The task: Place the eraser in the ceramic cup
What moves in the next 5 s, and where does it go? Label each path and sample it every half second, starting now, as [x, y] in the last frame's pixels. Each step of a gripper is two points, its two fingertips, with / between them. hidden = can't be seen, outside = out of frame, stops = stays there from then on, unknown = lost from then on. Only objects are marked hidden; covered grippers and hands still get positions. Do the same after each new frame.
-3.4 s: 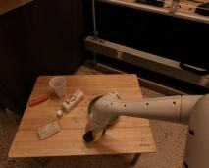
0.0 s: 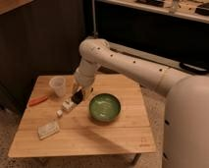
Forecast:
black eraser: [78, 97] [74, 96] [70, 94] [66, 92] [60, 88] [52, 79] [38, 68] [40, 65] [43, 67] [44, 69] [44, 71]
robot's right gripper: [78, 96]/[74, 94] [74, 93]/[70, 90] [73, 95]/[65, 89] [72, 96]/[60, 88] [66, 93]/[60, 89] [53, 80]/[51, 79] [36, 68]/[35, 67] [40, 65]/[39, 63] [43, 67]/[42, 66] [44, 70]/[43, 69] [44, 72]/[43, 71]

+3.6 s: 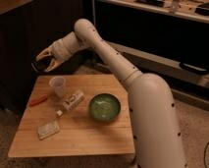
black eraser: [41, 65] [44, 67] [45, 70] [44, 71] [45, 73] [46, 74] [48, 75] stops
robot's right gripper: [42, 65]/[41, 63] [44, 68]/[43, 67] [45, 70]/[44, 69] [44, 73]/[43, 71] [45, 74]/[45, 73] [46, 75]/[45, 74] [46, 76]/[46, 75] [47, 77]/[46, 76] [47, 78]/[47, 77] [48, 79]/[47, 77] [48, 82]/[45, 76]

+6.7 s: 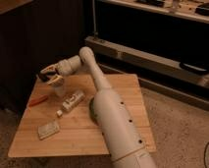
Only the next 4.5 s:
black eraser: [46, 76] [46, 74] [45, 72] [47, 71] [50, 70] [52, 71] [54, 72] [55, 73] stops
robot's right gripper: [43, 80]/[41, 77] [38, 76]/[38, 75] [41, 72]/[41, 71] [44, 71]/[44, 70] [48, 71]/[48, 69] [50, 71]/[50, 70] [52, 72]/[51, 71] [52, 74]/[51, 72] [51, 76]/[50, 72] [54, 82]/[49, 66]

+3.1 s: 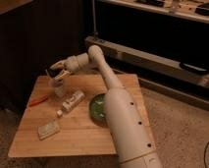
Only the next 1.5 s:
robot's right gripper: [52, 73]/[51, 71] [52, 74]/[51, 73] [52, 77]/[50, 70] [55, 83]/[50, 64]

